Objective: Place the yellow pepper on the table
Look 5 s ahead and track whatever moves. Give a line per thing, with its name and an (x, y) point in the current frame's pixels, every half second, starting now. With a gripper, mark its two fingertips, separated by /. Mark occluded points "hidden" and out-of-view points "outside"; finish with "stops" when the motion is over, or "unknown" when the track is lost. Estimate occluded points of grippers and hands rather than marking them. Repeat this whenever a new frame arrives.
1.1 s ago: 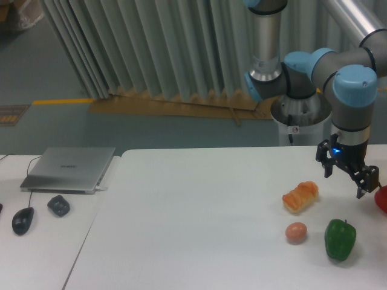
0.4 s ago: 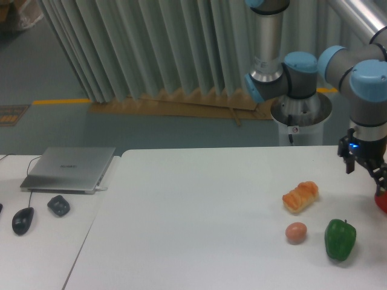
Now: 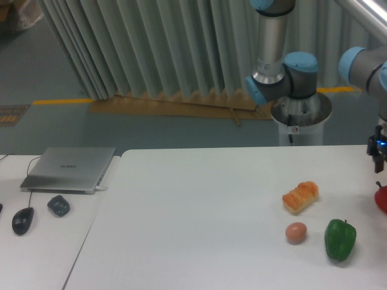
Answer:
gripper: outside/(384, 176) outside outside outside outside outside outside outside outside outside outside

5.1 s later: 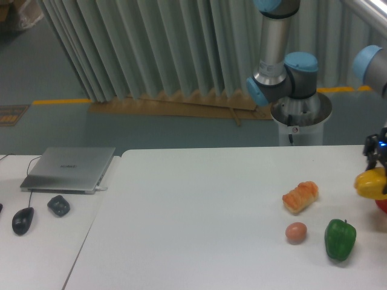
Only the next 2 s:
yellow bell pepper: (373, 184) (354, 190) (353, 194) (345, 197) (333, 198)
gripper: outside/(377, 181) (357, 198)/(347, 189) (362, 203)/(351, 192) (372, 209)/(346, 184) (373, 206)/(345, 182)

